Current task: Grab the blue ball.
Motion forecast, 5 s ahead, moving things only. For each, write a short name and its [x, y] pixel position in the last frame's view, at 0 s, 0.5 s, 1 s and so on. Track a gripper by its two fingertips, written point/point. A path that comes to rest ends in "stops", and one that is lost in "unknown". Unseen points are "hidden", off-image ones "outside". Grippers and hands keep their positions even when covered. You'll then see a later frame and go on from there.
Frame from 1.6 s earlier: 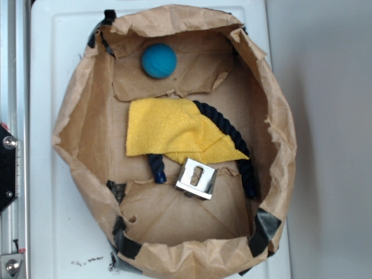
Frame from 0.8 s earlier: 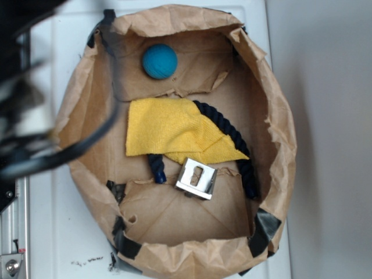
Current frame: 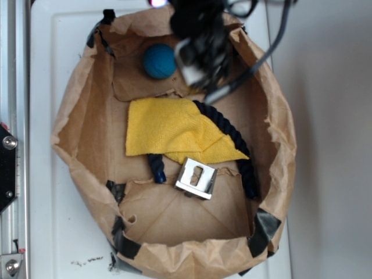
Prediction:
black robot gripper: [166, 0]/[212, 12] [151, 31]/[209, 40] [137, 62]/[205, 68] [122, 93]/[201, 96] [135, 102]/[214, 105] [154, 105]/[231, 108] [154, 92]/[231, 95] [127, 61]/[206, 64] [114, 62]/[192, 65] [110, 65]/[186, 68] [110, 73]/[186, 76]

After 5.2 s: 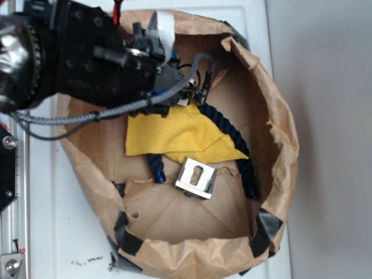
blue ball: [159, 61] hidden hidden [159, 60] [159, 60] [162, 58] [170, 50] [171, 48] [173, 47] hidden hidden
black robot gripper: [108, 78]/[183, 81] [109, 77]/[182, 80] [100, 84]/[170, 87] [96, 89]/[163, 92] [110, 85]/[179, 89] [129, 78]/[201, 81] [149, 65]/[219, 67] [154, 60]/[206, 61] [158, 56]/[192, 57] [156, 50]/[190, 51] [154, 42]/[188, 44]

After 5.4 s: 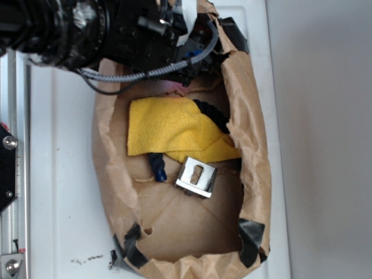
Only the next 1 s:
black robot gripper: [152, 37]/[187, 38] [142, 23]/[181, 25] [137, 15]/[177, 17]

